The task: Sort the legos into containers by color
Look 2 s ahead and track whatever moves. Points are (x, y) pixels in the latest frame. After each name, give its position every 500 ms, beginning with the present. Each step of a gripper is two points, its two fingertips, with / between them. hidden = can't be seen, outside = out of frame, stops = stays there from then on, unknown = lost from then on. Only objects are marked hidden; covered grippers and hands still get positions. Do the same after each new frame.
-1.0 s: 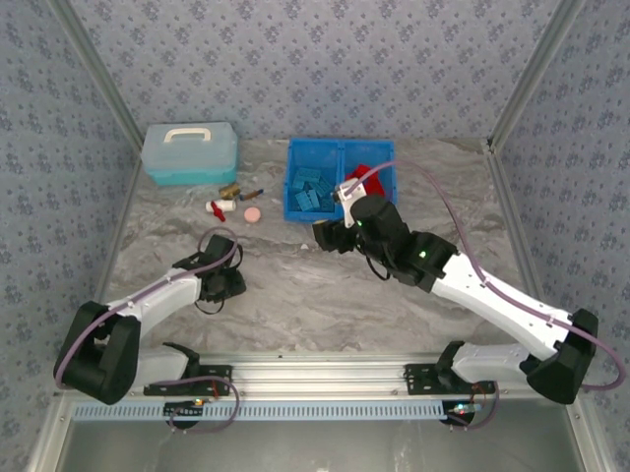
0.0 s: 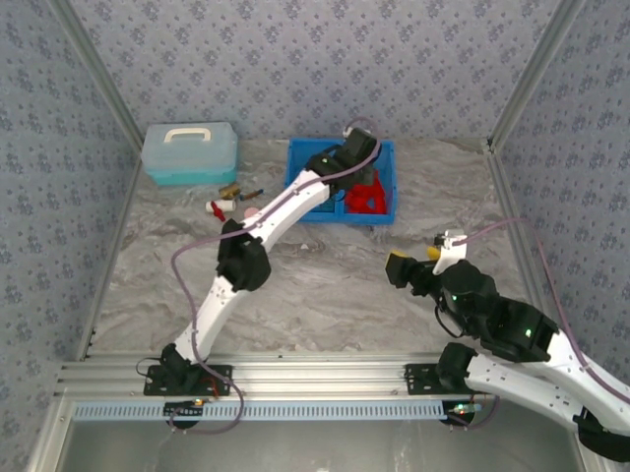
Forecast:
robot's left gripper: (358, 169)/(363, 169) (355, 172)/(376, 175) (263, 178)/(303, 186) (167, 243)/(204, 237) (176, 237)/(209, 232)
robot's right gripper: (391, 252)/(425, 250) (393, 258)/(431, 257) (445, 247)/(481, 262) (429, 229)/(463, 235) (422, 227)/(456, 230)

